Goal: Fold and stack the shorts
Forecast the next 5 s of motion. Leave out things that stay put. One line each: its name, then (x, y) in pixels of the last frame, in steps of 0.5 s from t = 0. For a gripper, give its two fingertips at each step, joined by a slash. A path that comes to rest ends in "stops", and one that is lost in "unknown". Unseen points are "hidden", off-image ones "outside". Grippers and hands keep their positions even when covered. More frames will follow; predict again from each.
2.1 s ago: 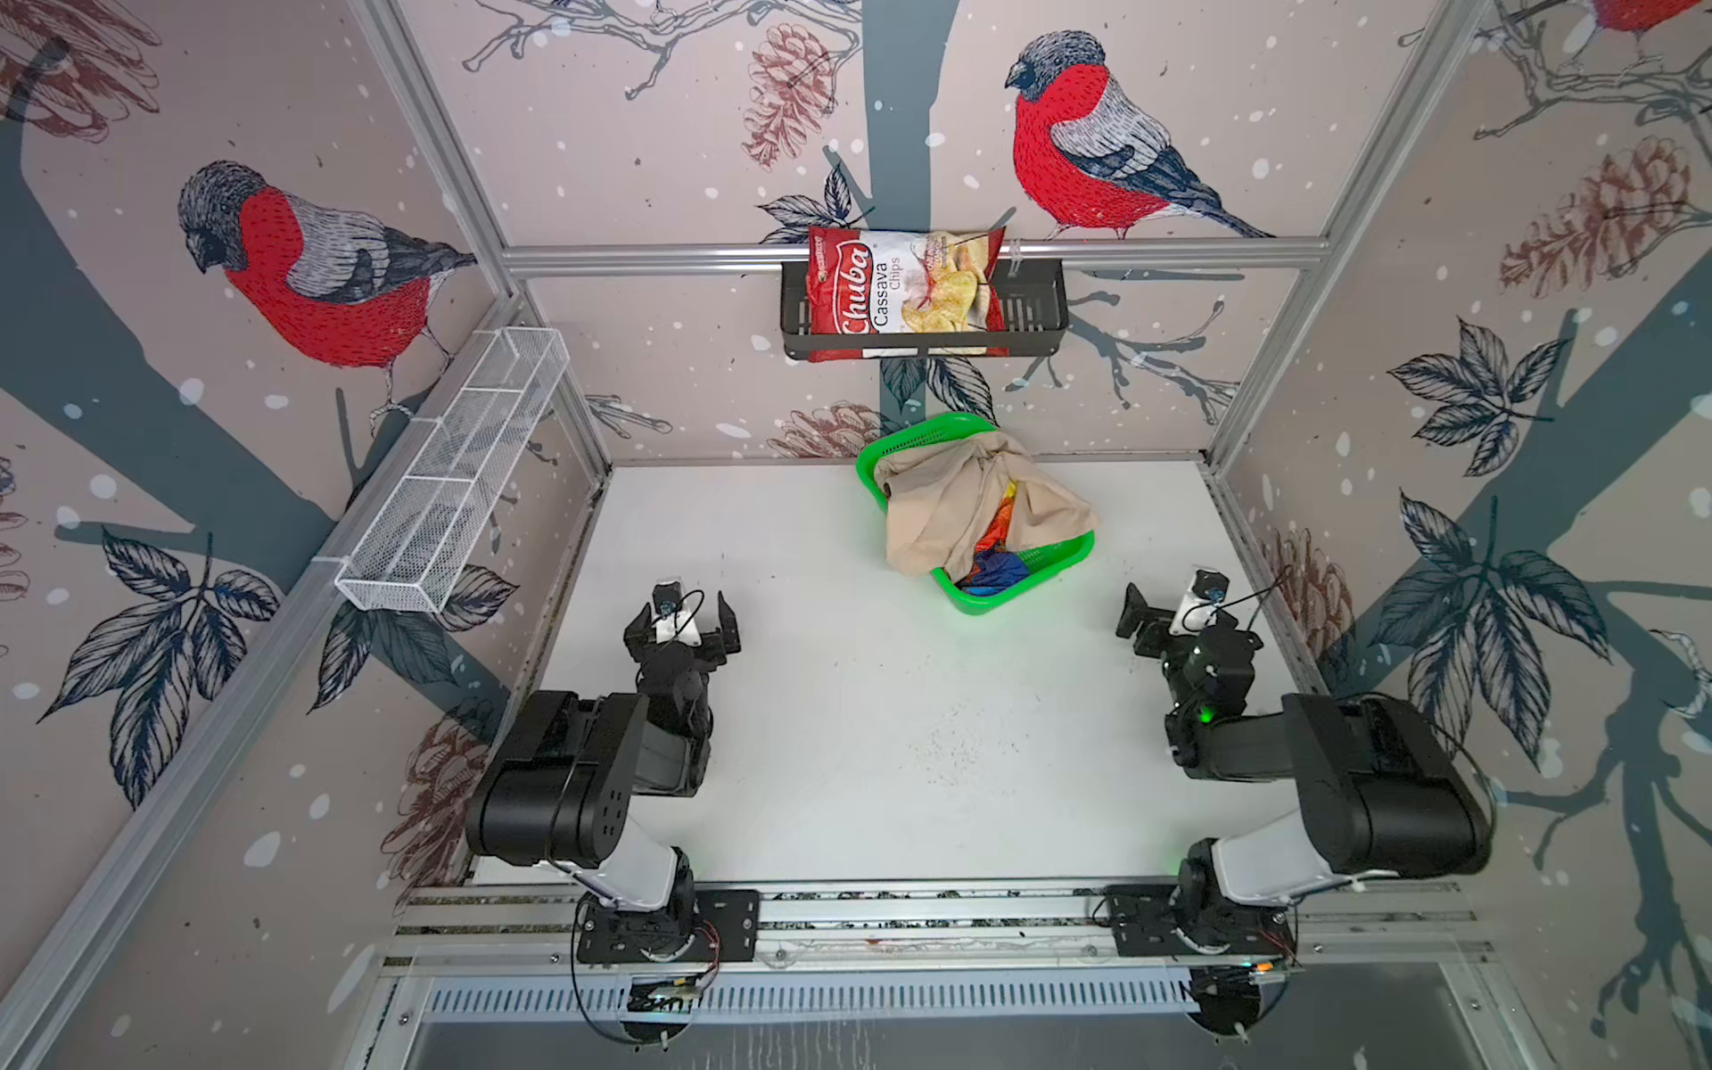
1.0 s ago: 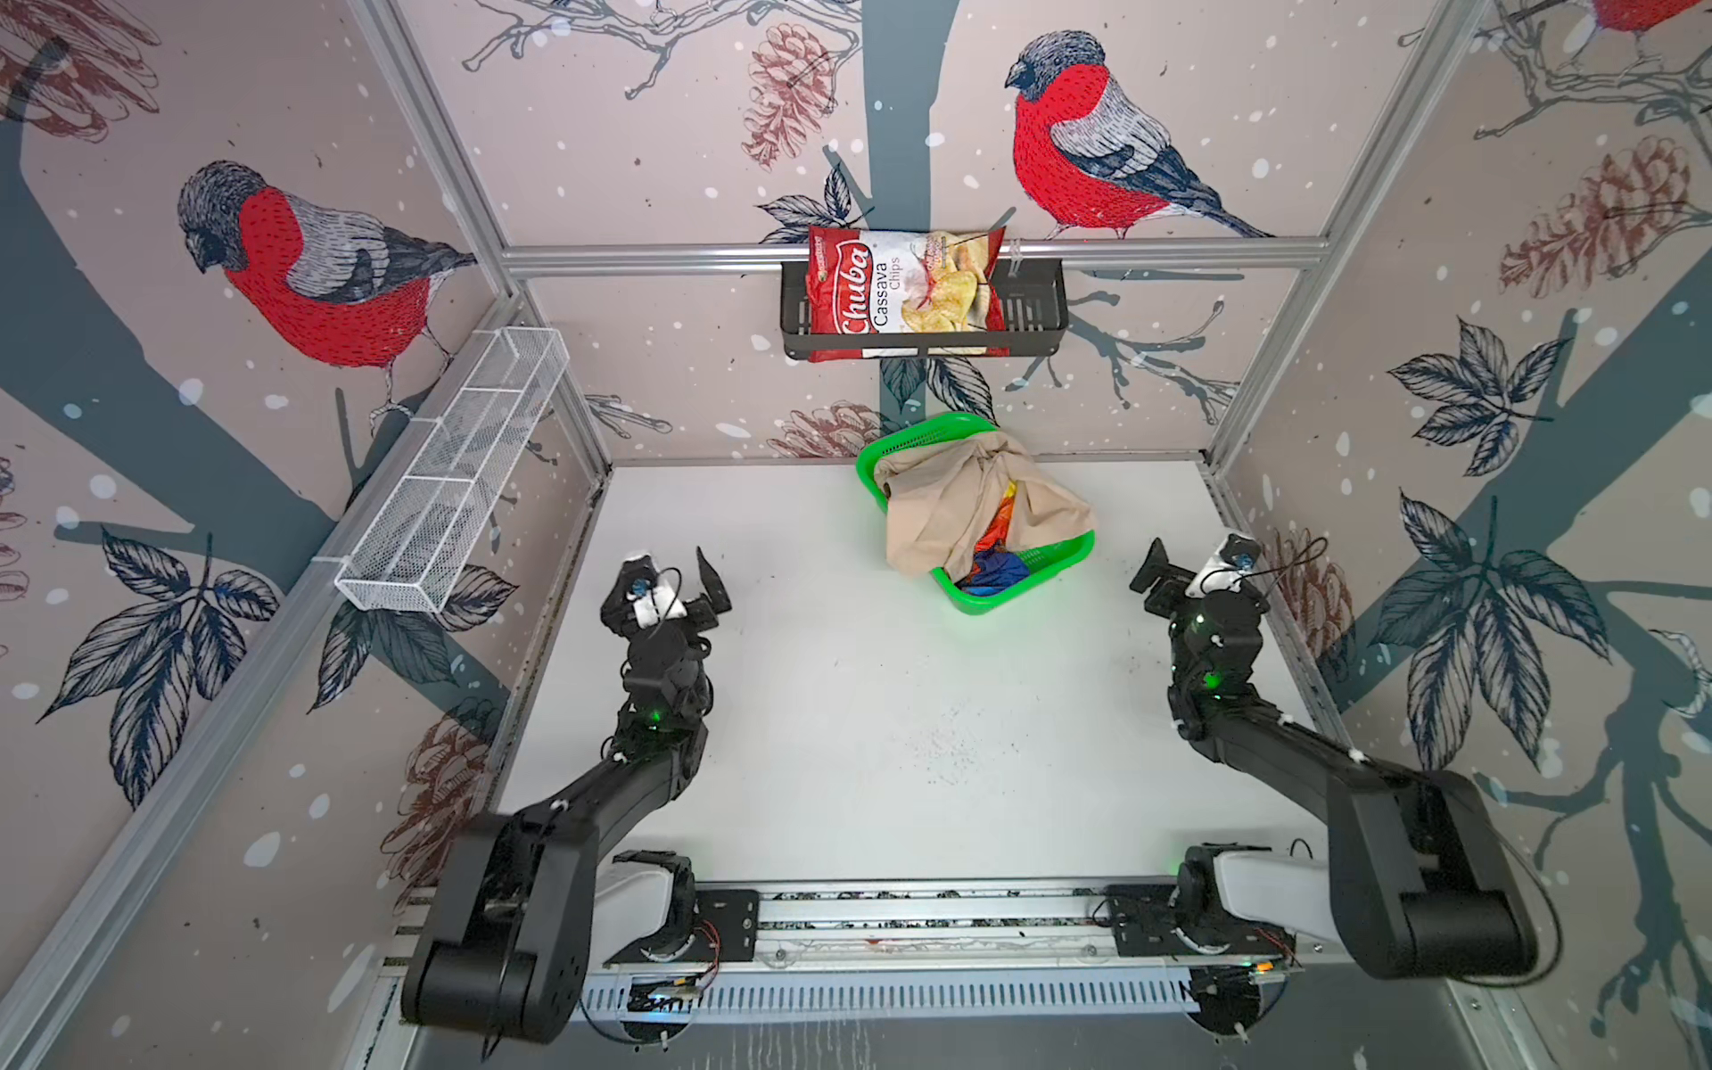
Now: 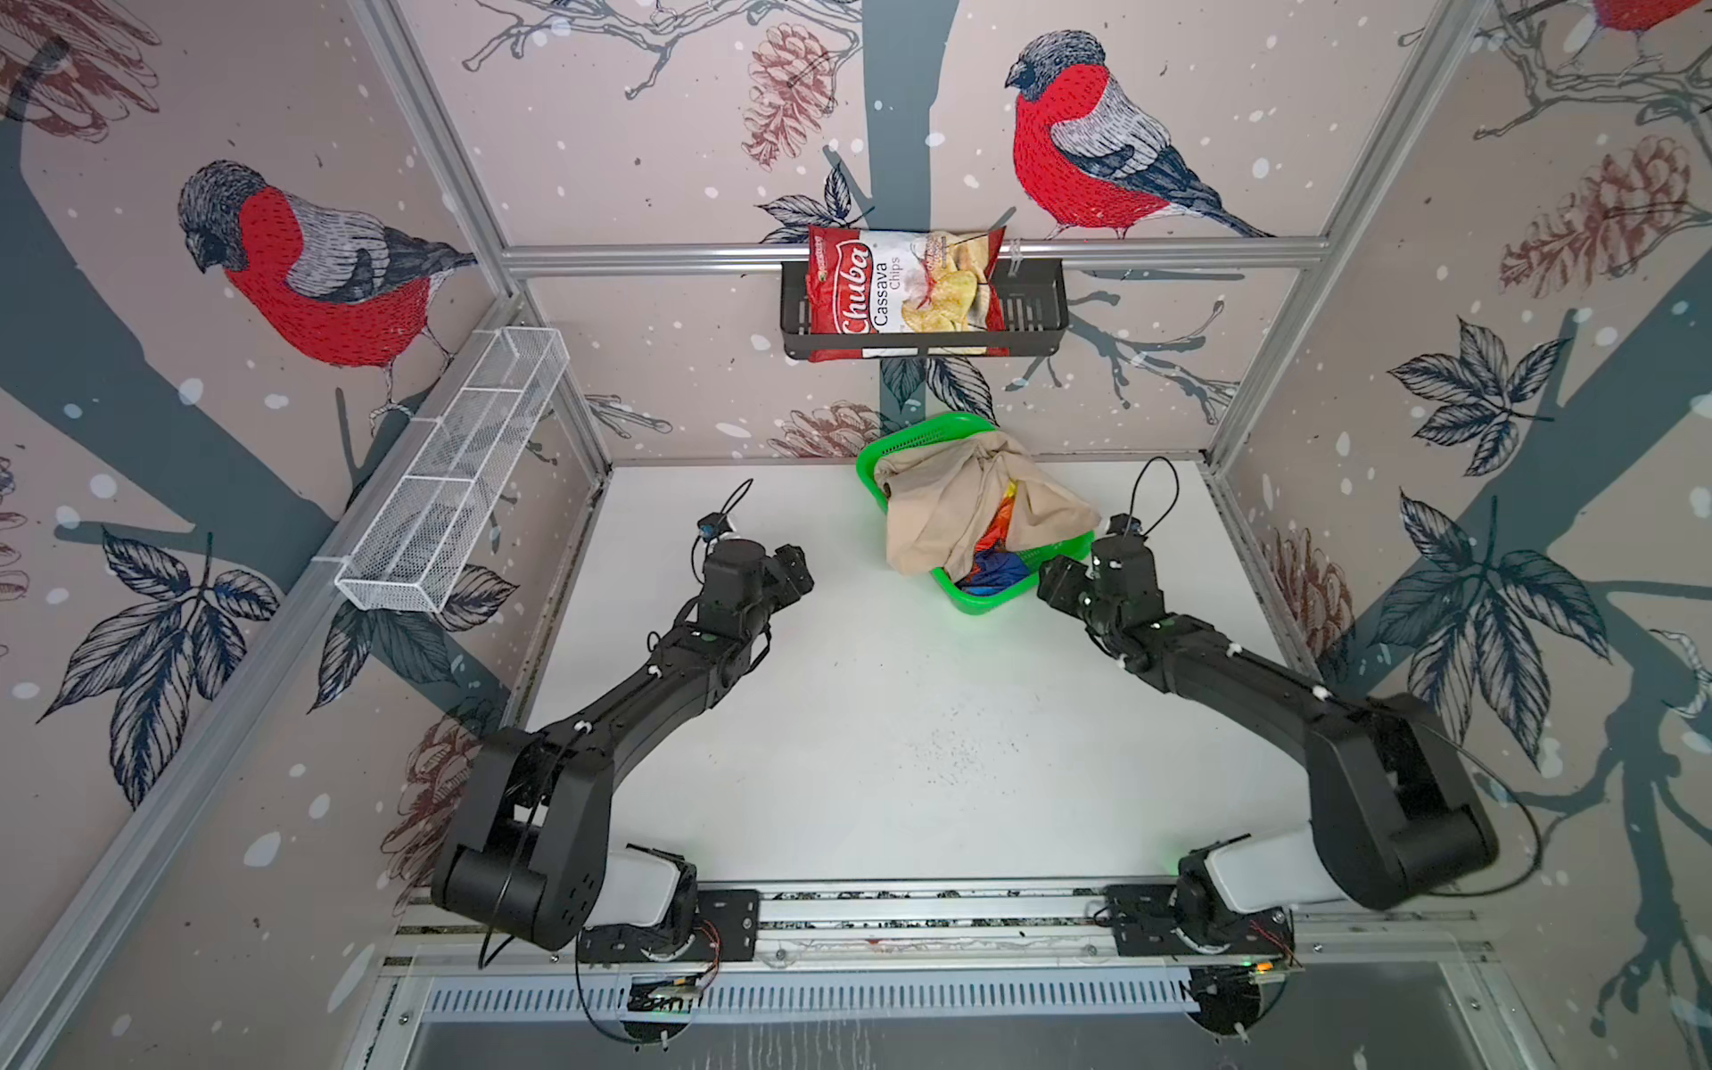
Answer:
green plastic basket: (974, 511) (992, 523) (1044, 546) (1141, 560) (1172, 530) (1166, 524) (1167, 524) (1169, 524) (1161, 522) stops
beige drawstring shorts: (974, 500) (994, 513) (1053, 539) (1156, 554) (1182, 522) (1172, 516) (1167, 516) (1164, 514) (1209, 428) (1203, 461) (1197, 494)
rainbow striped shorts: (984, 532) (1008, 549) (1066, 578) (1155, 590) (1179, 556) (1172, 548) (1172, 548) (1172, 548) (1150, 460) (1147, 498) (1143, 535)
robot's left gripper: (755, 574)/(799, 551) (842, 547)/(888, 531) (944, 549)/(990, 540) (961, 549)/(1009, 543) (949, 552)/(998, 546) (941, 543)/(991, 536) (925, 546)/(973, 539) (913, 550)/(959, 542) stops
robot's right gripper: (1043, 566)/(1080, 582) (1044, 553)/(1057, 564) (1137, 598)/(1141, 605) (1235, 651)/(1235, 659) (1234, 603)/(1234, 614) (1253, 569)/(1263, 621) (1174, 489)/(1215, 530) (1137, 483)/(1142, 487) (1255, 341)/(1258, 343) (1212, 422)/(1230, 434) (1211, 446)/(1212, 447)

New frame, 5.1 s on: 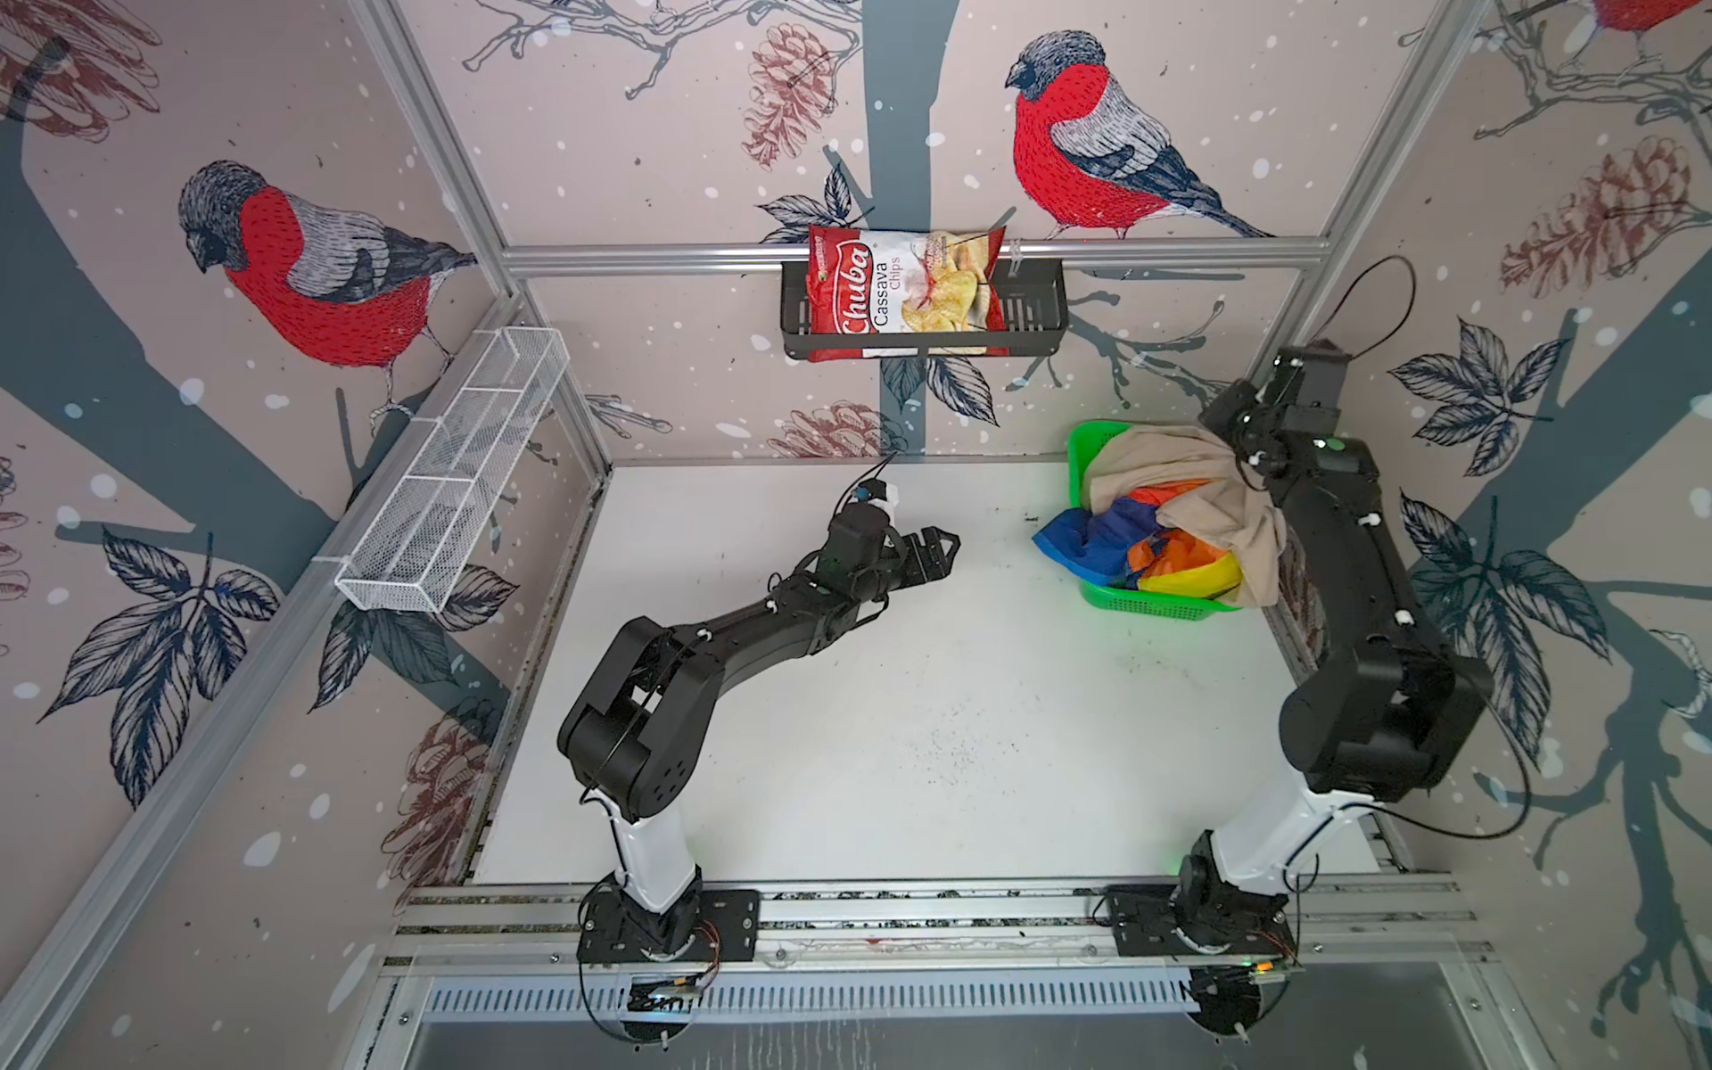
beige drawstring shorts: (1196, 500) (1182, 498) (1190, 487) (1292, 436) (1248, 425) (1241, 437) (1173, 427) (1089, 409) (982, 577) (986, 603) (977, 597)
rainbow striped shorts: (1142, 543) (1142, 540) (1131, 524) (1233, 527) (1162, 497) (1125, 538) (1115, 558) (1107, 567) (1111, 565) (1113, 562) (1105, 518)
robot's left gripper: (914, 551)/(958, 540) (917, 552)/(960, 540) (918, 555)/(961, 544) (924, 558)/(967, 547) (929, 554)/(972, 544) (942, 555)/(984, 545) (954, 554)/(997, 545) (891, 527)/(936, 512) (769, 543)/(821, 514) (962, 538)/(1023, 545) (1035, 582)/(1071, 593)
robot's right gripper: (1222, 408)/(1223, 409) (1227, 477)/(1285, 513) (1246, 405)/(1248, 407) (1433, 210)/(1435, 211) (1294, 291)/(1296, 292) (1308, 273)/(1310, 274) (1397, 156)/(1399, 157) (1097, 198)/(1100, 198) (895, 497)/(941, 490) (1155, 487)/(1221, 520) (1143, 482)/(1145, 483)

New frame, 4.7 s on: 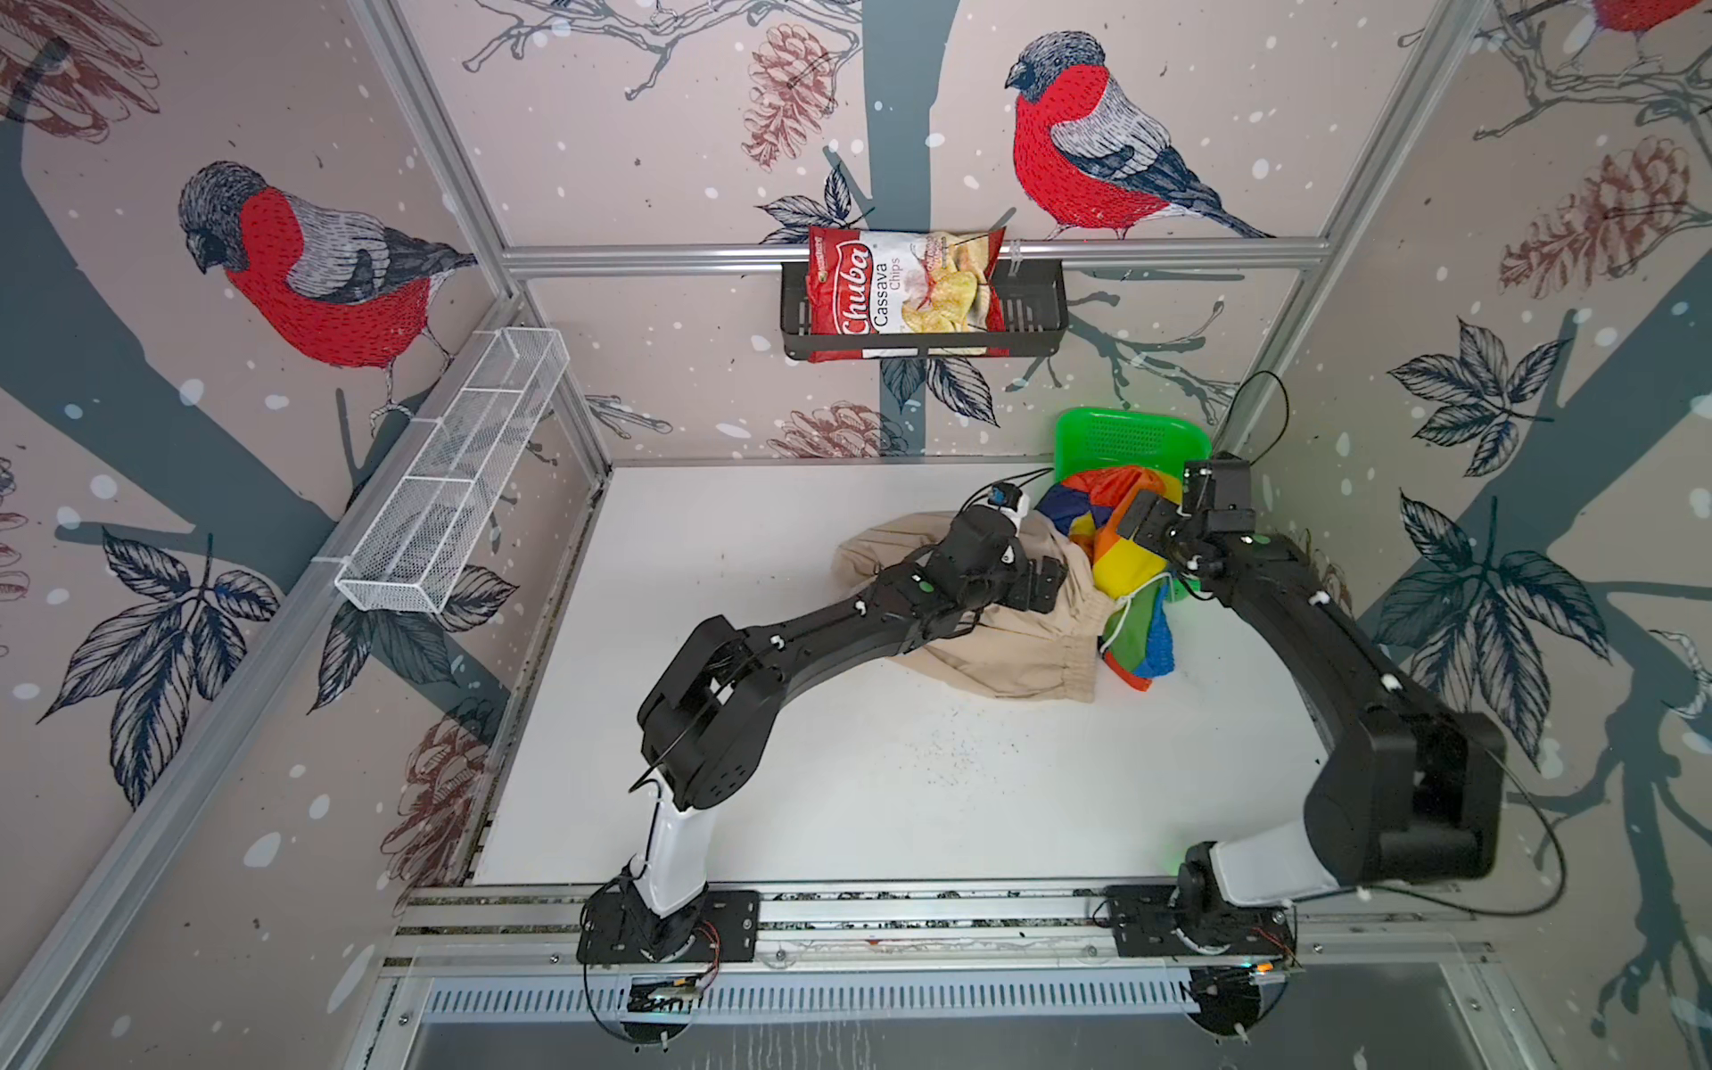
beige drawstring shorts: (982, 602) (974, 594) (966, 593) (966, 591) (966, 594) (961, 594) (943, 601) (917, 590) (968, 528) (1004, 513) (1030, 521)
rainbow striped shorts: (1113, 562) (1099, 490) (1148, 453) (1113, 492) (1118, 481) (1129, 499) stops
robot's left gripper: (1003, 554)/(1063, 568) (1029, 613)/(1042, 617) (955, 681)/(956, 682) (897, 658)/(898, 658) (901, 606)/(958, 612) (983, 606)/(1036, 618) (1013, 580)/(1015, 581) (944, 440)/(945, 441) (1023, 342)/(1024, 342) (960, 347)/(961, 348) (918, 414)/(919, 414)
robot's right gripper: (1131, 512)/(1192, 543) (1166, 416)/(1167, 417) (1230, 308)/(1232, 309) (1155, 412)/(1218, 436) (1105, 548)/(1160, 571) (1155, 562)/(1210, 595) (1119, 520)/(1169, 542) (1078, 503)/(1145, 519) (1120, 536)/(1191, 555) (1074, 489)/(1103, 490) (1277, 387)/(1280, 388)

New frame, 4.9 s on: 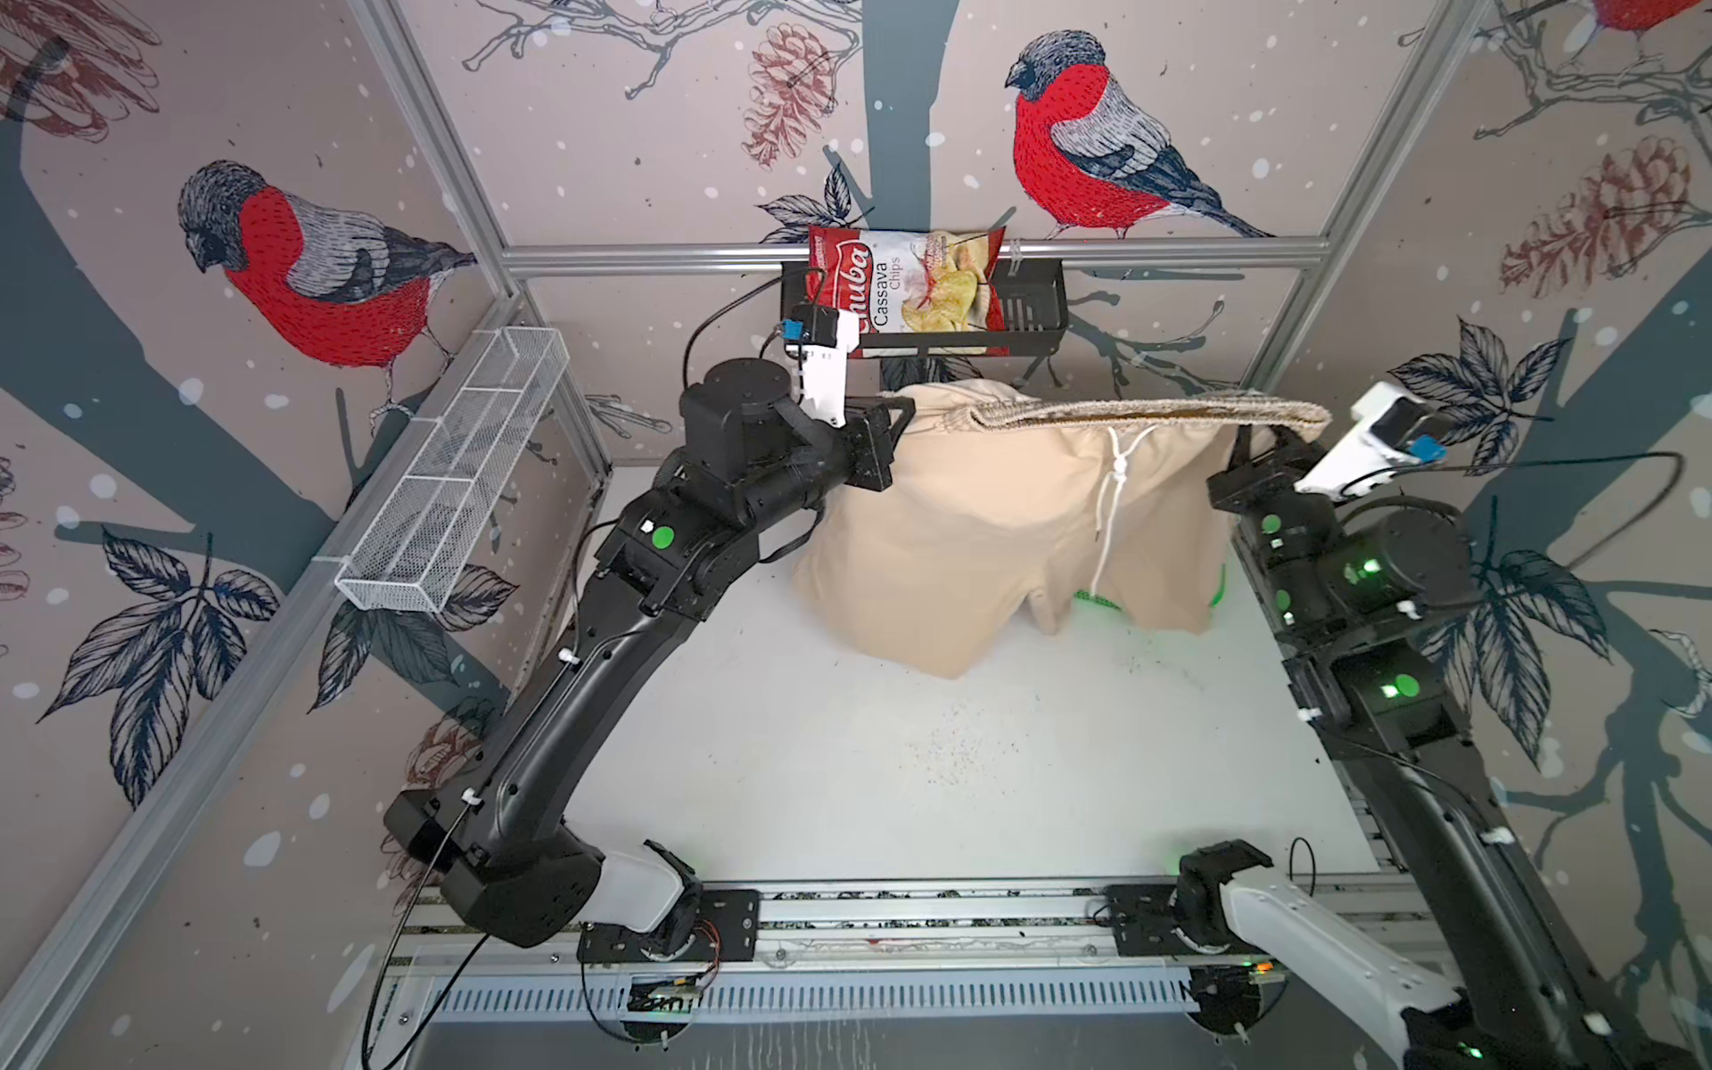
beige drawstring shorts: (1038, 514) (978, 572) (917, 630) (884, 647) (883, 634) (883, 636) (873, 627) (845, 617) (845, 669) stops
robot's left gripper: (908, 403)/(909, 403) (946, 507)/(947, 506) (778, 601)/(779, 601) (759, 645)/(782, 610) (772, 575)/(804, 542) (832, 534)/(864, 516) (837, 520)/(870, 506) (768, 553)/(795, 537) (751, 624)/(787, 593) (708, 610)/(750, 581) (687, 718)/(739, 679)
robot's right gripper: (1252, 398)/(1256, 399) (1205, 266)/(1209, 268) (826, 475)/(836, 473) (831, 520)/(873, 508) (907, 400)/(967, 397) (1002, 529)/(1057, 534) (1001, 604)/(1048, 616) (956, 599)/(1000, 610) (914, 538)/(953, 545) (946, 580)/(991, 578) (972, 736)/(1018, 728)

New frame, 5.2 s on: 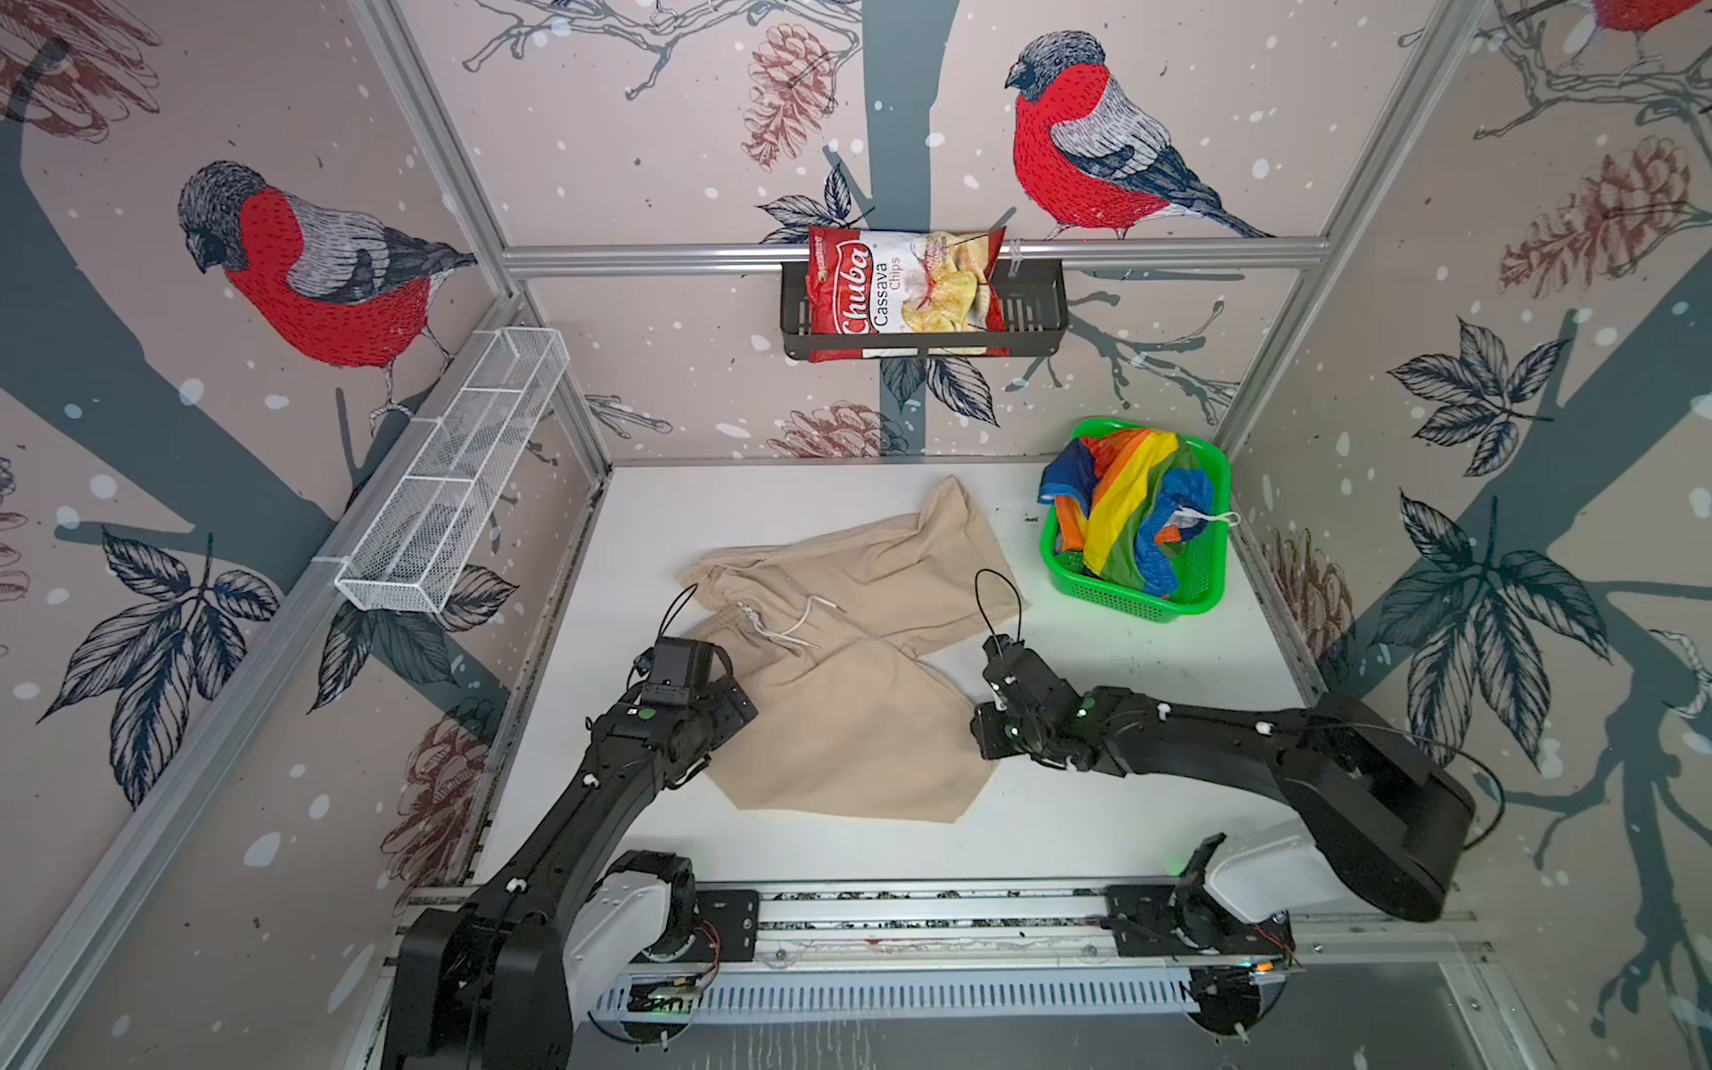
beige drawstring shorts: (843, 669) (841, 626) (850, 608) (862, 590) (880, 573) (876, 576) (862, 564) (874, 587) (867, 617) stops
robot's left gripper: (690, 745)/(740, 703) (694, 742)/(741, 700) (712, 726)/(757, 688) (760, 667)/(762, 666) (760, 563)/(761, 562) (759, 538)/(760, 537) (760, 531)/(761, 530) (759, 619)/(760, 619) (744, 758)/(774, 722) (706, 683)/(749, 648) (700, 673)/(741, 639)
robot's right gripper: (970, 728)/(986, 725) (970, 581)/(971, 581) (956, 544)/(958, 544) (961, 599)/(998, 592) (871, 695)/(937, 661) (840, 662)/(906, 643) (1002, 599)/(1071, 611) (1057, 653)/(1059, 654) (1017, 640)/(1048, 645) (943, 610)/(983, 615) (945, 599)/(951, 600)

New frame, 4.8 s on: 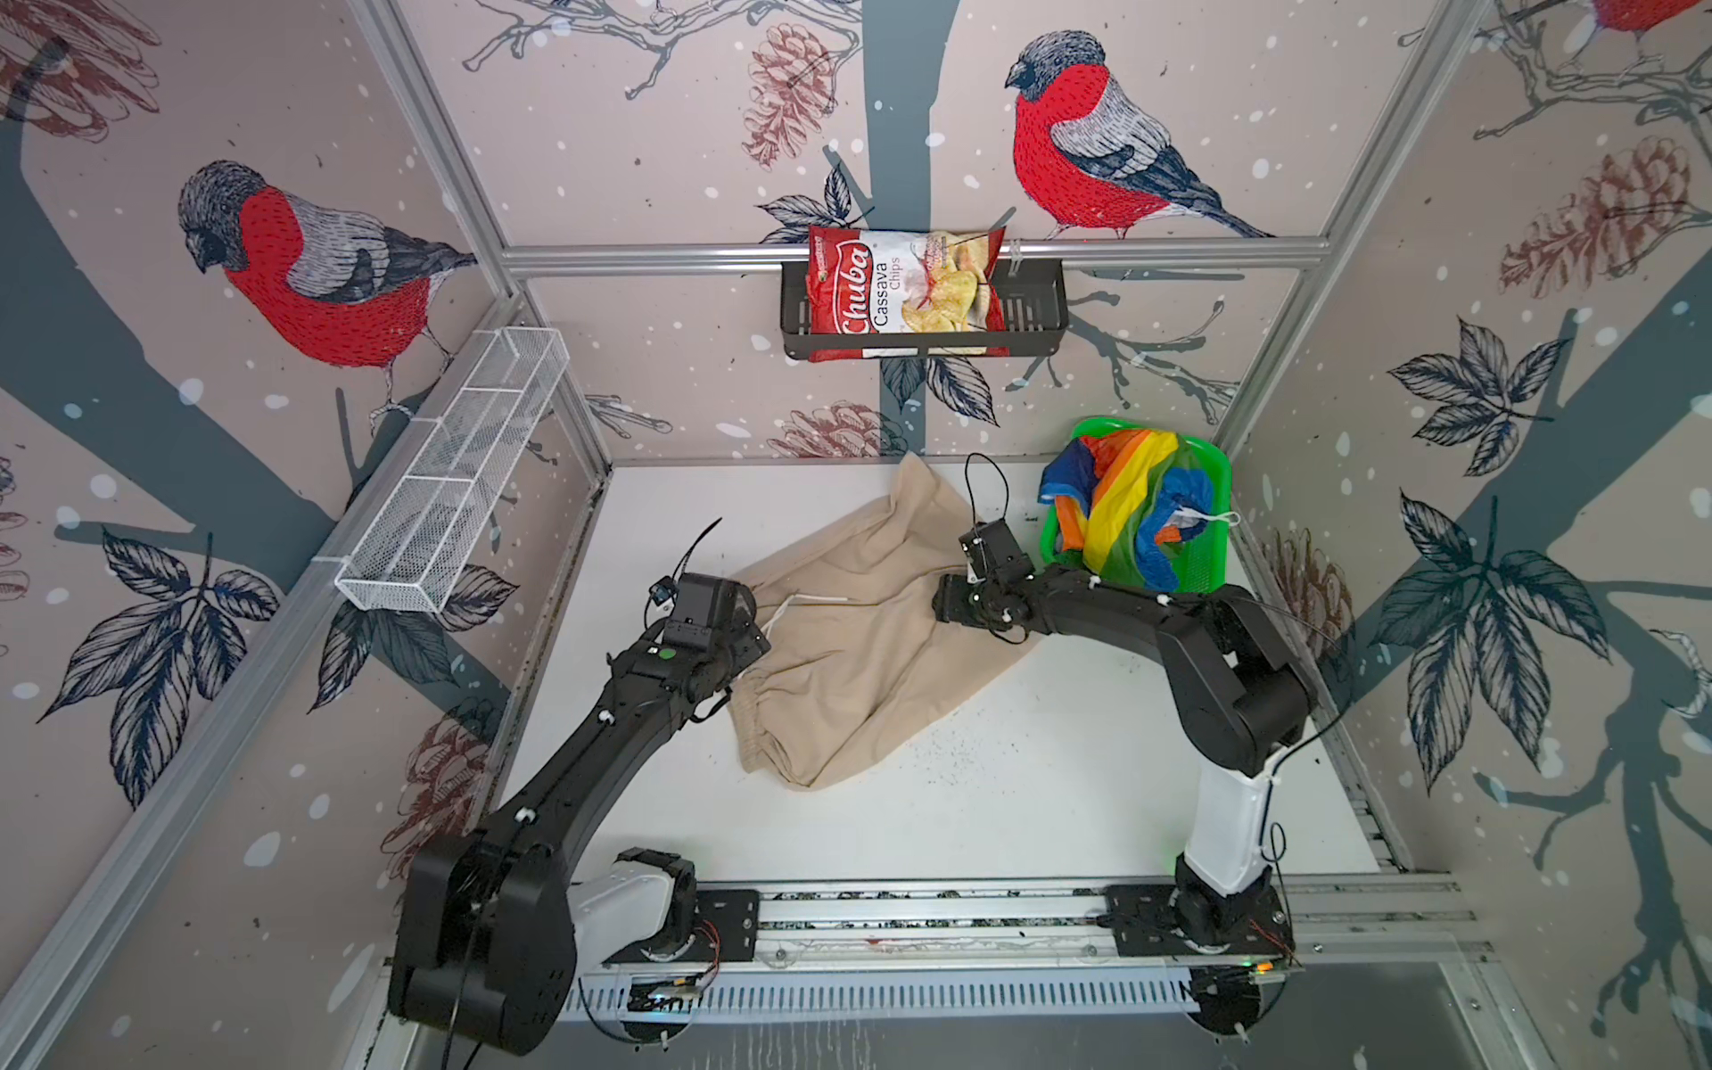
beige drawstring shorts: (864, 623) (864, 626) (886, 642) (896, 650) (896, 650) (896, 648) (888, 654) (881, 665) stops
robot's left gripper: (707, 665)/(749, 633) (712, 672)/(749, 641) (712, 668)/(748, 638) (715, 609)/(741, 586) (799, 583)/(821, 569) (807, 566)/(827, 553) (771, 514)/(790, 499) (779, 521)/(808, 502) (752, 642)/(781, 624) stops
robot's right gripper: (933, 602)/(969, 608) (982, 614)/(984, 615) (1079, 766)/(1087, 770) (1084, 652)/(1111, 665) (966, 520)/(974, 520) (966, 561)/(970, 561) (982, 598)/(984, 598) (973, 552)/(983, 553) (952, 525)/(957, 525) (965, 528)/(972, 529) (958, 563)/(986, 563)

